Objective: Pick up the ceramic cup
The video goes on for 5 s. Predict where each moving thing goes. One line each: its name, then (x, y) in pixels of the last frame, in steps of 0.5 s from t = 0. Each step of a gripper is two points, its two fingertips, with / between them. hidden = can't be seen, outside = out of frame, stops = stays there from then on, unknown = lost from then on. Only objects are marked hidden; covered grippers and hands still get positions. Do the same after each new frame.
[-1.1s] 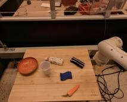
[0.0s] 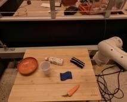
robot's right gripper: (98, 73)/(94, 59) (98, 73)/(94, 59) (87, 71)/(83, 56) (76, 68)/(70, 54) (67, 67)/(57, 55) (64, 68)/(53, 58) (62, 67)/(49, 61) (61, 67)/(47, 63) (59, 66)/(46, 64) (59, 67)/(46, 65) (59, 68)/(47, 66)

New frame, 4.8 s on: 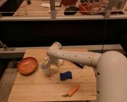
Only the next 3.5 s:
translucent white cup: (46, 68) (46, 68) (47, 67) (47, 67) (46, 67) (46, 66) (46, 66) (46, 64)
robot's right gripper: (59, 67)/(46, 65) (59, 68)/(47, 66) (60, 67)/(47, 65) (60, 67)/(47, 65) (59, 66)/(47, 64) (59, 65)/(47, 63) (57, 65)/(47, 63) (53, 64)/(48, 64)

